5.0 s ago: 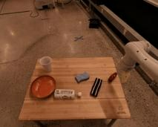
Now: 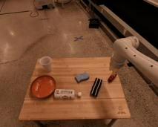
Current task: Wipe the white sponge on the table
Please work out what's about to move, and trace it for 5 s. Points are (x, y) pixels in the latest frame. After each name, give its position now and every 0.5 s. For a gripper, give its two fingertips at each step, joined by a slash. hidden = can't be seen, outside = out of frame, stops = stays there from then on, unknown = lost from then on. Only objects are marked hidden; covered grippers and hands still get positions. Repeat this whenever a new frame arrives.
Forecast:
robot's right gripper: (112, 75)/(107, 67) (110, 74)/(105, 66) (112, 74)/(107, 67) (110, 73)/(105, 66) (110, 73)/(104, 66) (110, 73)/(105, 66) (110, 71)/(104, 64) (108, 72)/(102, 65) stops

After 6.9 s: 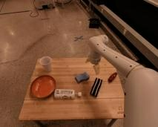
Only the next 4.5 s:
blue sponge: (82, 77) (82, 77) (82, 77) (80, 77) (79, 76) (77, 76) (78, 77) (75, 77) (76, 77) (77, 76)
robot's right gripper: (94, 73)/(84, 64) (91, 77)/(81, 67) (88, 80)/(79, 71) (83, 77)/(79, 72) (84, 77)/(80, 73) (82, 77)/(77, 73) (84, 77)/(79, 73) (80, 77)/(76, 73) (80, 76)/(75, 72) (83, 77)/(78, 73)

